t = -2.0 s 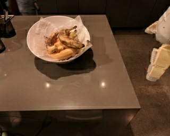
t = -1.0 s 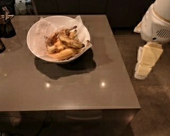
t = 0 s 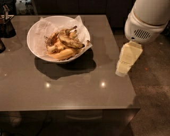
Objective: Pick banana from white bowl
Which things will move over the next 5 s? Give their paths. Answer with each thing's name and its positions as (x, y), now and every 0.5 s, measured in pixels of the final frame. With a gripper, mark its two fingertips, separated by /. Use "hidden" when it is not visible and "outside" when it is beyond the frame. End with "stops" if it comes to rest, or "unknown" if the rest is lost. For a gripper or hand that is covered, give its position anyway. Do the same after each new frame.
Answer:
robot gripper: (120, 75)/(126, 31) (112, 71)/(119, 29) (107, 67)/(116, 27) (87, 61)/(94, 22) (82, 58)/(92, 20) (74, 54)/(84, 20) (69, 51)/(79, 22) (69, 48)/(81, 26) (69, 47)/(80, 28) (68, 46)/(78, 31) (67, 45)/(75, 36)

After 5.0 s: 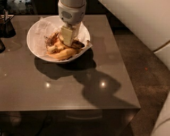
brown spotted banana: (69, 39) (69, 39) (70, 39) (69, 38) (69, 37) (68, 35) (66, 33) (66, 31) (67, 30) (69, 30) (66, 32)
robot gripper: (67, 45)/(75, 36) (65, 47)/(73, 37) (65, 47)/(72, 38) (65, 46)/(71, 37) (65, 44)/(70, 35) (64, 42)/(69, 33) (63, 40)/(67, 31) (63, 38)/(66, 29) (64, 37)/(67, 28) (67, 36)/(69, 28) (65, 39)/(66, 29)

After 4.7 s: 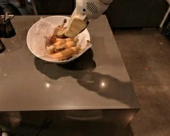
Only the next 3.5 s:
brown spotted banana: (69, 29) (64, 33) (59, 36) (58, 36) (56, 38) (55, 43) (54, 48) (54, 52)
robot gripper: (68, 36)/(69, 27) (64, 40)/(65, 31) (59, 44)/(61, 34) (58, 44)/(60, 34) (56, 46)/(58, 35) (55, 52)/(58, 41) (54, 58)/(58, 46) (53, 62)/(58, 49)

